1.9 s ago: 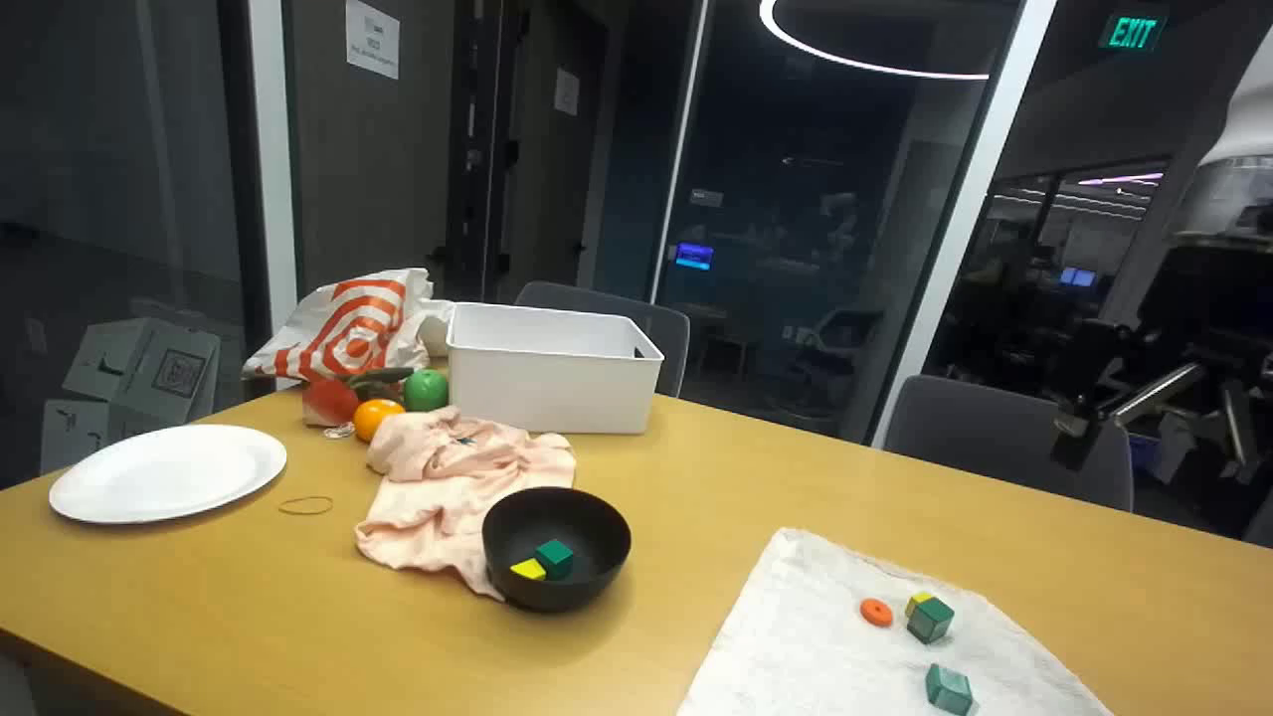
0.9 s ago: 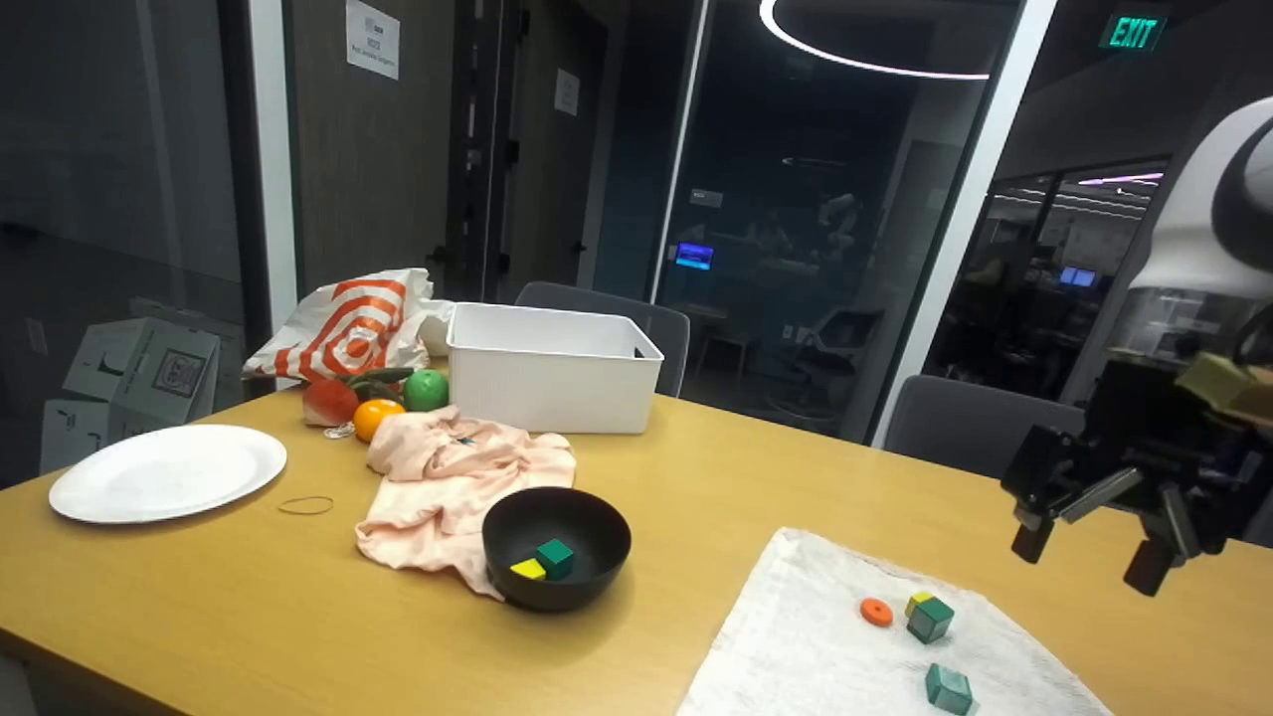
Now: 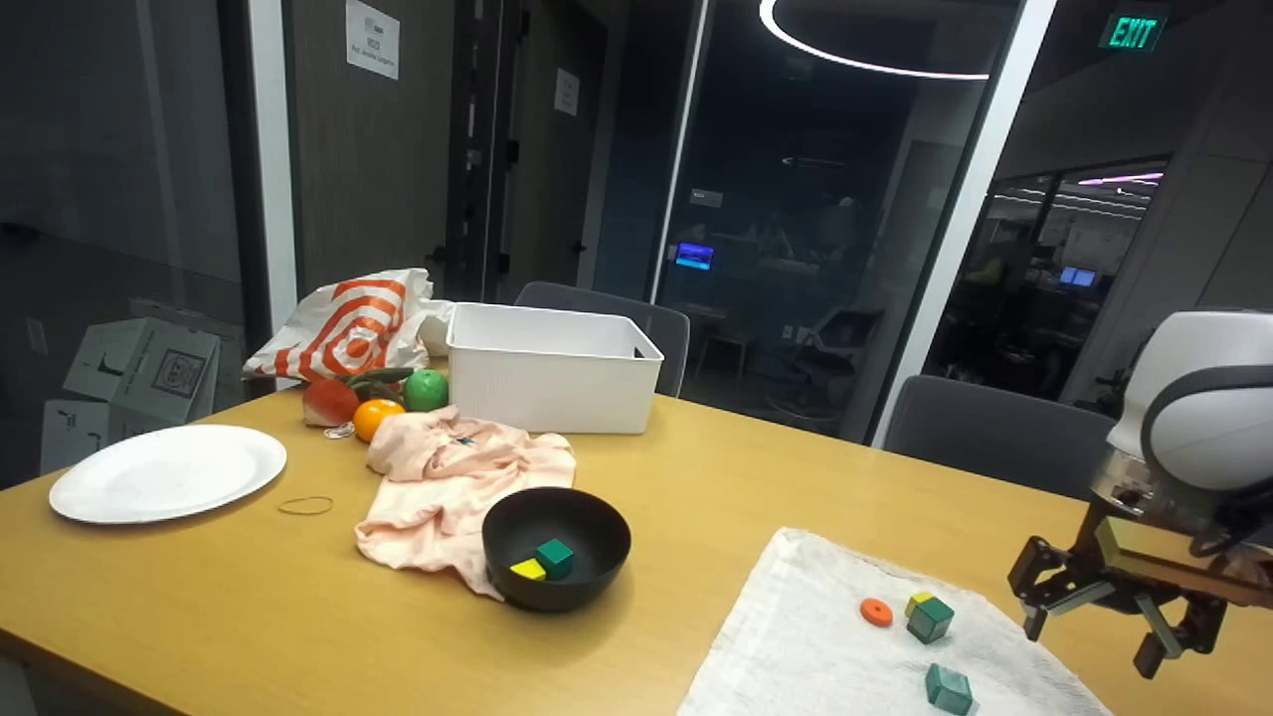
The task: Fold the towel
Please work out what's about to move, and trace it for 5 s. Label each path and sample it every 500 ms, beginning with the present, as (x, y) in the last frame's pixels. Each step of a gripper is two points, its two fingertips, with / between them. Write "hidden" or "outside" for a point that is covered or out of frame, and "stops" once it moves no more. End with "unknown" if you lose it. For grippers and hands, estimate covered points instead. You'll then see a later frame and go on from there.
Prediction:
white towel: (875, 640) (875, 640) (875, 640) (880, 639) (887, 637) (894, 635) (861, 622) (834, 639) (820, 654) stops
dark green block: (929, 619) (929, 619) (929, 619) (922, 612) (914, 603) (905, 594) (847, 571) hidden (815, 599) stops
teal green block: (949, 690) (949, 690) (949, 690) (943, 680) (935, 665) (927, 651) (895, 658) hidden hidden hidden hidden
yellow block: (921, 607) (921, 607) (921, 607) hidden hidden hidden (865, 571) hidden hidden hidden hidden
orange ring: (875, 611) (875, 611) (875, 611) (876, 611) (876, 611) (877, 611) (865, 607) (814, 609) hidden hidden hidden
gripper: (1138, 667)/(1035, 636) (1123, 689)/(1025, 656) (1095, 702)/(1013, 671) (1036, 678)/(1009, 667) (1011, 661)/(1003, 658) (1004, 577)/(996, 574) (916, 520)/(909, 516) (860, 581)/(854, 577) (921, 632)/(880, 604) (928, 579)/(855, 565) (911, 571)/(840, 561)

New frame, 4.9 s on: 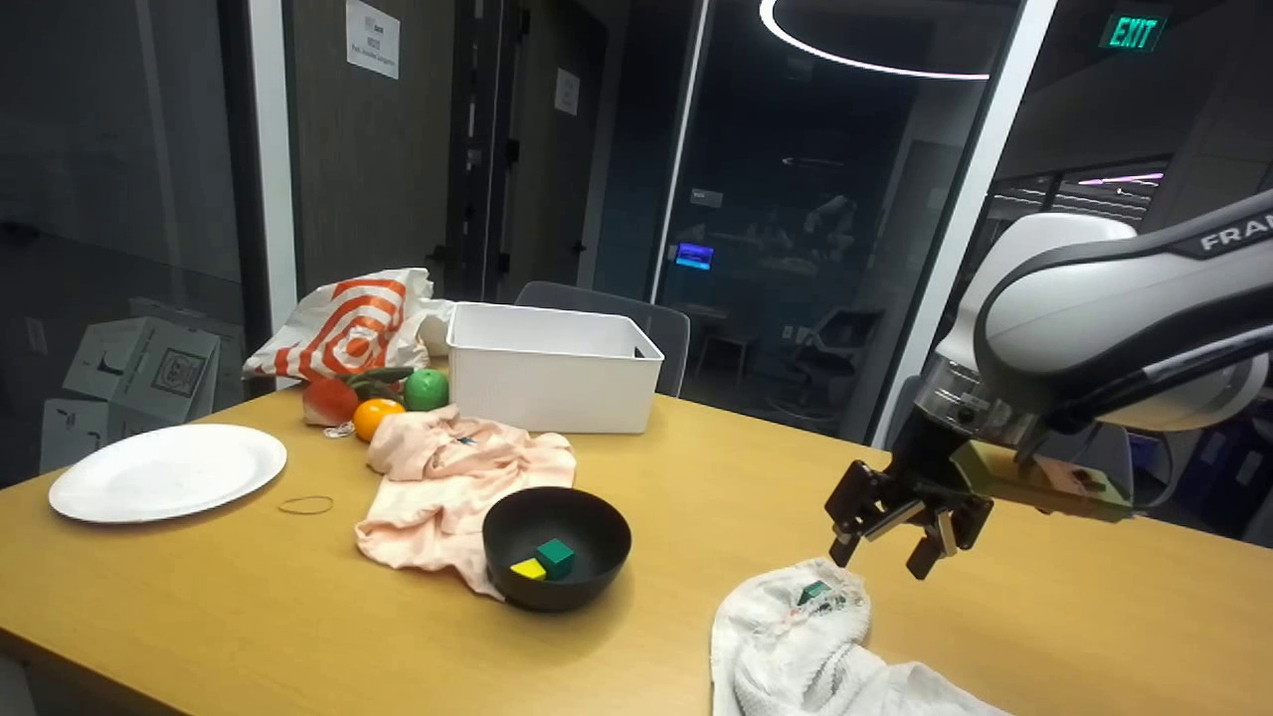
white towel: (820, 654) (820, 654) (820, 654) (820, 654) (820, 654) (820, 654) (820, 654) (820, 652) (821, 637) (832, 629) (841, 633)
dark green block: (815, 599) (815, 599) (815, 599) (815, 599) (815, 599) (815, 599) (815, 599) (815, 597) (814, 574) (784, 592) (759, 615)
gripper: (911, 571)/(840, 561) (901, 572)/(831, 560) (875, 563)/(811, 550) (864, 570)/(802, 554) (856, 576)/(792, 561) (858, 590)/(794, 575) (844, 590)/(811, 583) (824, 583)/(822, 582) (830, 530)/(828, 529) (846, 478)/(844, 477) (926, 542)/(924, 540)

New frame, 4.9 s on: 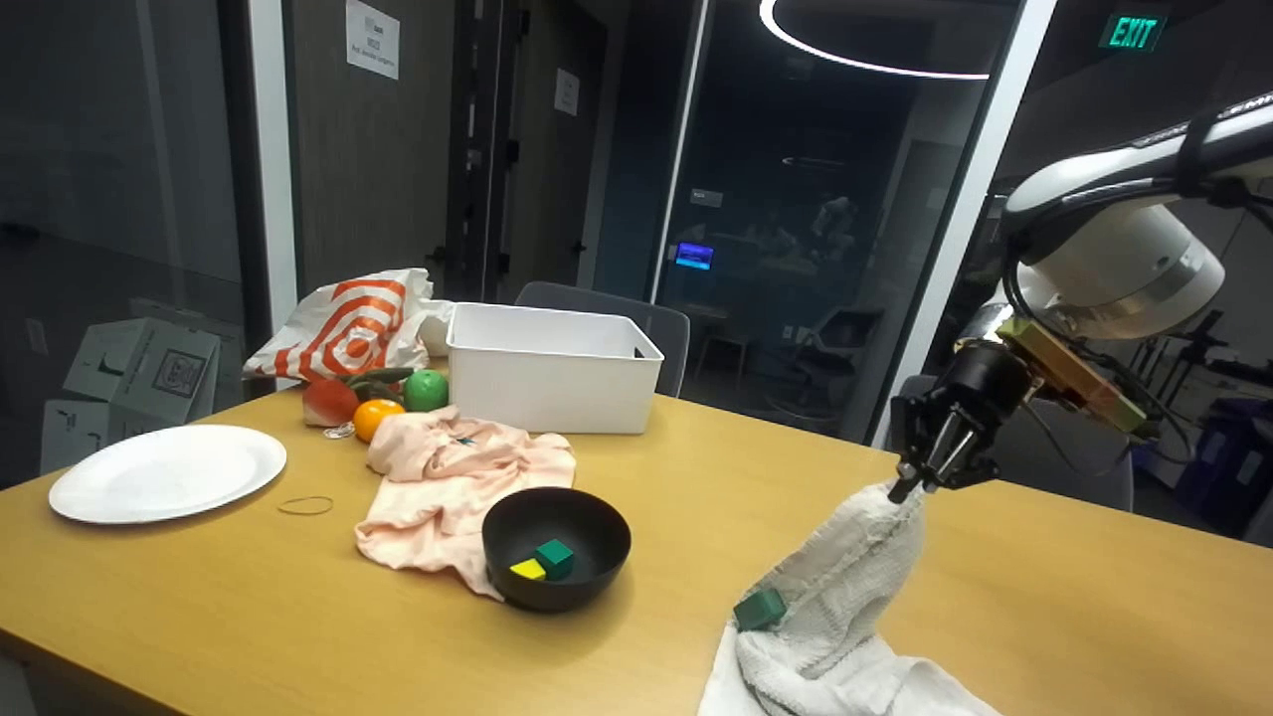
white towel: (841, 624) (841, 656) (841, 668) stops
gripper: (903, 509)/(900, 507) (951, 613)/(948, 611) (949, 667)/(933, 658) (952, 649)/(893, 614) (896, 584)/(832, 547) (846, 577)/(786, 571) (838, 576)/(779, 572) (797, 652)/(726, 635) (779, 696)/(703, 691) (772, 710)/outside (755, 705)/(736, 710)

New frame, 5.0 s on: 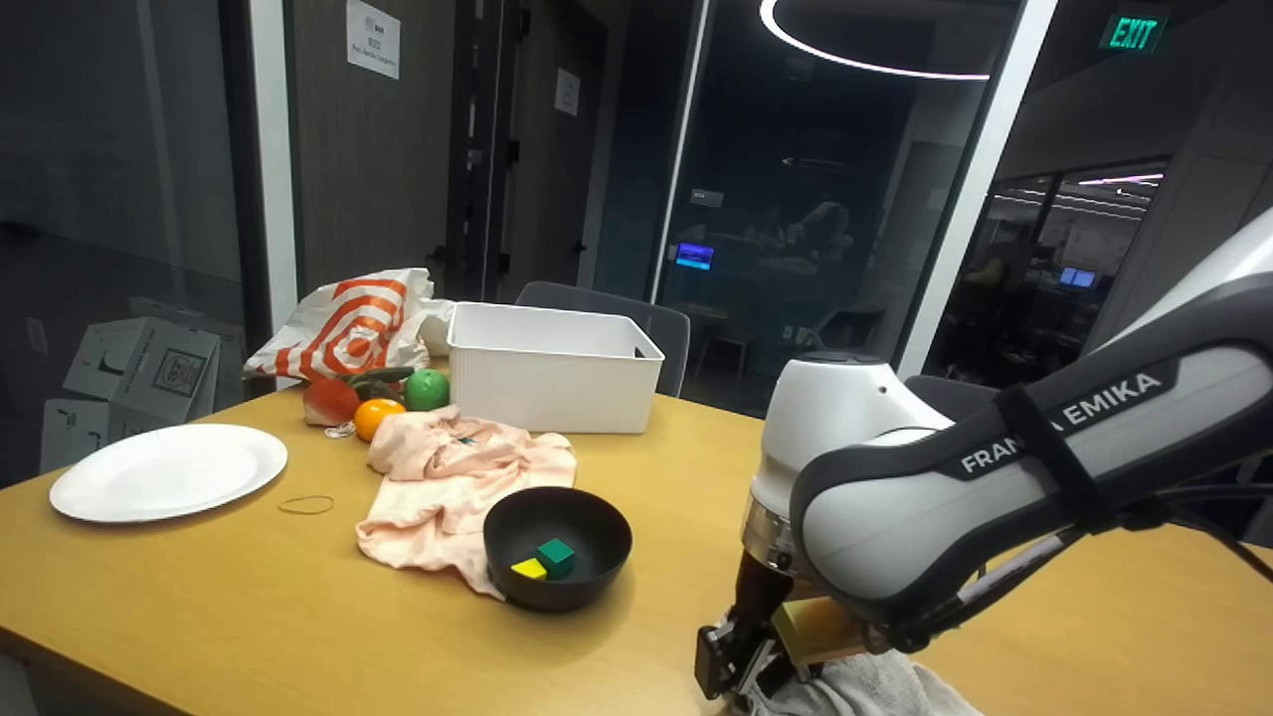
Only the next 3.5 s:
white towel: (843, 674) (845, 671) (861, 667) (888, 663) (942, 668) (1011, 672) (1032, 679) (1030, 682)
dark green block: hidden hidden hidden (815, 605) hidden hidden (959, 668) (959, 668)
gripper: (755, 705)/(736, 710) (756, 694)/(749, 694) (791, 663)/(784, 662) (841, 644)/(833, 642) (928, 663)/(919, 660) (1031, 674)/(1021, 670) (1101, 652)/(1087, 647) (1071, 671)/(999, 647)

